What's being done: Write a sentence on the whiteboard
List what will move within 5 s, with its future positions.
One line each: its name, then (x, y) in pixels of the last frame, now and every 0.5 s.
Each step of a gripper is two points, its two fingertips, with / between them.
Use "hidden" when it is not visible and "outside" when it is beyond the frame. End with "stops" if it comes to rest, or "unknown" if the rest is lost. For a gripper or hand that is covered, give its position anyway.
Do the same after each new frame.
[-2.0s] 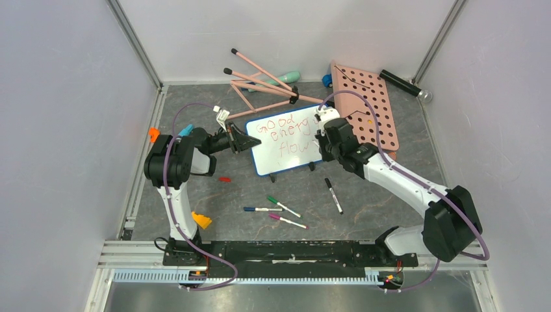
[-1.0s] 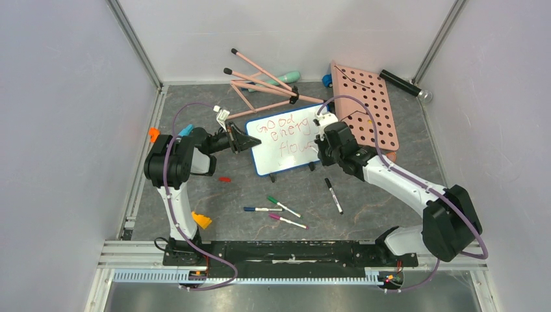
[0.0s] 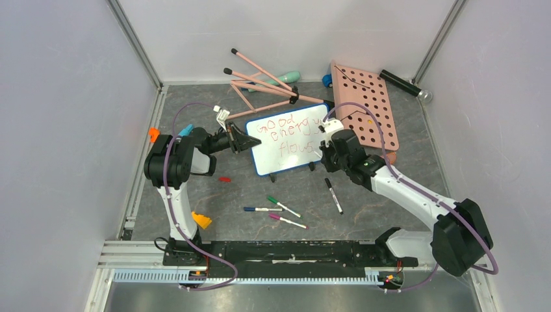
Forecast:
white marker with red tip: (325, 160) (327, 159) (334, 165) (336, 167) (339, 161) (342, 156) (343, 156) (341, 157) (340, 158) (339, 158) (307, 179)
red marker cap: (225, 179) (225, 179) (225, 179) (225, 179) (225, 179) (225, 179) (225, 179) (225, 179) (225, 179) (227, 181) (240, 169)
robot's left gripper: (260, 140)/(260, 141) (260, 140)/(260, 141) (260, 140)/(261, 142) (257, 141)/(261, 149) (239, 142)/(250, 149) (206, 138)/(221, 129) (197, 165)/(208, 145) (214, 186)/(223, 170) (219, 189)/(224, 178) (227, 181)/(227, 181) (240, 169)/(240, 169)
robot's right gripper: (324, 159)/(325, 159) (326, 159)/(327, 159) (332, 163)/(333, 163) (334, 166)/(335, 166) (339, 162)/(340, 161) (343, 158)/(344, 158) (343, 158)/(344, 158) (341, 158)/(342, 158) (340, 159)/(341, 158) (339, 159)/(340, 159) (309, 183)/(309, 183)

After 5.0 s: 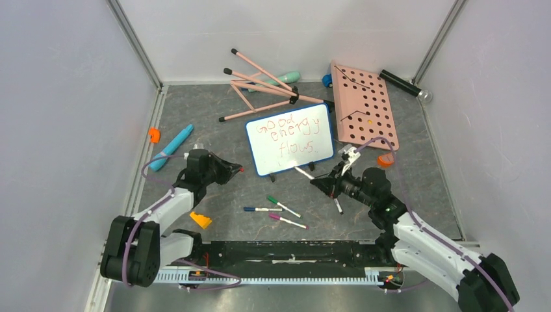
white marker with red tip: (309, 177) (289, 201) (269, 199) (259, 193) (257, 191) (259, 190) (257, 187) stops
robot's right gripper: (311, 180)/(312, 179) (291, 204)/(292, 203) (270, 202)/(271, 201) (260, 196)/(260, 195) (259, 194)/(260, 193) (260, 192)/(261, 191) (259, 190)/(259, 189) (258, 188)/(259, 188) stops

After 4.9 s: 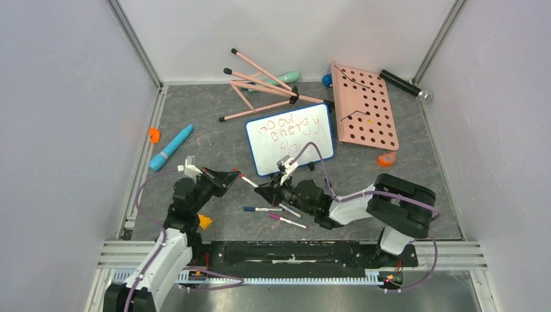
white marker with red tip: (255, 185) (255, 180) (269, 187) (291, 177) (313, 186) (311, 188) (308, 193) (306, 204) stops
red marker cap: (238, 173) (239, 168) (255, 176) (277, 169) (298, 184) (300, 191) (294, 185) (291, 193) stops
robot's left gripper: (239, 173)/(239, 173) (241, 169)/(241, 169) (257, 177)/(257, 177) (268, 194)/(273, 183) (252, 190)/(263, 181) (238, 181)/(254, 176) (232, 181)/(249, 176) (225, 169)/(248, 169) (207, 160)/(232, 160) (190, 164)/(212, 160) (191, 146)/(214, 144)
robot's right gripper: (256, 186)/(257, 186) (253, 178)/(254, 177) (267, 184)/(268, 183) (288, 177)/(289, 177) (308, 188)/(309, 187) (312, 189)/(313, 188) (306, 191)/(309, 187) (312, 175)/(325, 166) (362, 158)/(382, 159) (376, 143)/(404, 147) (371, 150)/(397, 152)

